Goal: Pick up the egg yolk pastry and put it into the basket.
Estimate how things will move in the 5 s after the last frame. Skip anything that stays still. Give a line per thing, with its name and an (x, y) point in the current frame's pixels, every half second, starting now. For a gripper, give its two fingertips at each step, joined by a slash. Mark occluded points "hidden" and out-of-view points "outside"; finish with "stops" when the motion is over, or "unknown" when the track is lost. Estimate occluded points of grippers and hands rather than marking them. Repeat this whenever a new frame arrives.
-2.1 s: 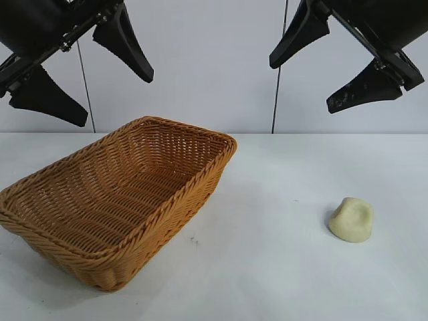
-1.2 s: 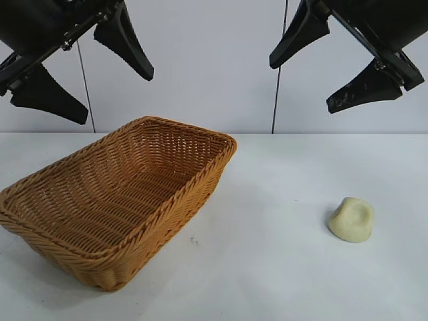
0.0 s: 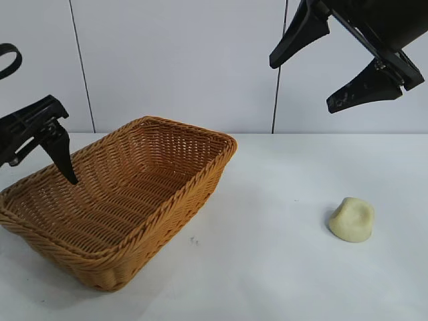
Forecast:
brown wicker basket: (119, 201) (120, 200) (150, 197) (175, 177) (178, 204) stops
robot's left gripper: (9, 253)/(65, 212) (38, 281)/(81, 242) (54, 254)/(60, 250) (85, 189)/(91, 187) (94, 213)/(99, 212) (78, 213)/(116, 203) (28, 123)/(74, 121) outside/(0, 127) outside outside outside
robot's right gripper: (276, 79)/(313, 108) (276, 80)/(313, 109) (276, 81)/(312, 110) (276, 81)/(312, 111) (275, 82)/(312, 111) (275, 82)/(312, 111) (275, 82)/(312, 112) (275, 82)/(312, 113) (275, 82)/(312, 113) (275, 83)/(312, 113) (341, 137)/(389, 148)

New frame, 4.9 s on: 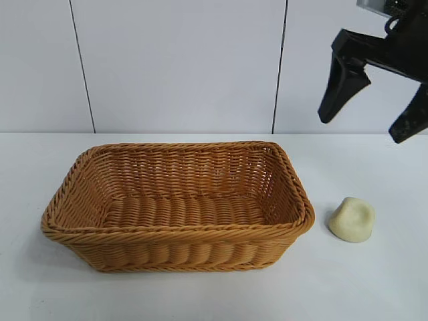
pale yellow egg yolk pastry: (351, 220) (351, 220) (355, 217) (362, 207) (333, 113) (221, 148) (188, 197) (187, 205) stops
robot's right gripper: (327, 131)/(373, 145) (350, 170)/(398, 177) (332, 227)/(374, 233) (353, 226)/(362, 227) (339, 109)/(348, 111) (206, 141)/(216, 141) (179, 210)/(190, 209) (174, 149)/(219, 145) (296, 112)/(337, 111) (352, 107)/(394, 109) (394, 131)/outside

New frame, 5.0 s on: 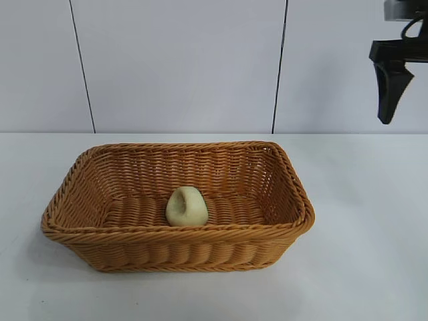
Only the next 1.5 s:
robot's right gripper: (388, 125)/outside outside outside outside

